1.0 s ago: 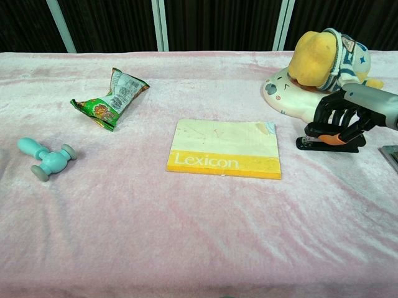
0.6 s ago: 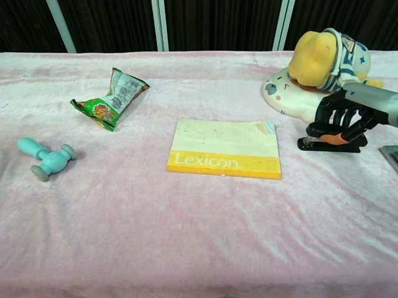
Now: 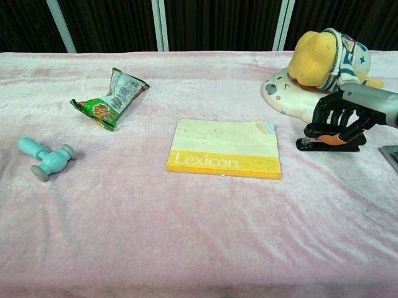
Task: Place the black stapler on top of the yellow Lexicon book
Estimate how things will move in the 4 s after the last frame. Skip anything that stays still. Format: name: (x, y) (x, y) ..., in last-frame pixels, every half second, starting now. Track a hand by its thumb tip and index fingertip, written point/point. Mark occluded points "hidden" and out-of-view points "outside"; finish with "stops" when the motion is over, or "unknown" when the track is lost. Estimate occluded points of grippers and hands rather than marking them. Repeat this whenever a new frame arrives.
black stapler: (331, 138) (332, 135) (318, 122) (271, 114) (235, 119) (232, 134) stops
five-fingered robot hand: (319, 138)/(313, 126) (320, 134)/(314, 122) (306, 119)/(300, 106) (256, 111)/(253, 97) (217, 114)/(220, 102) (214, 132)/(215, 121) (216, 135)/(212, 104) (244, 122)/(236, 80) outside

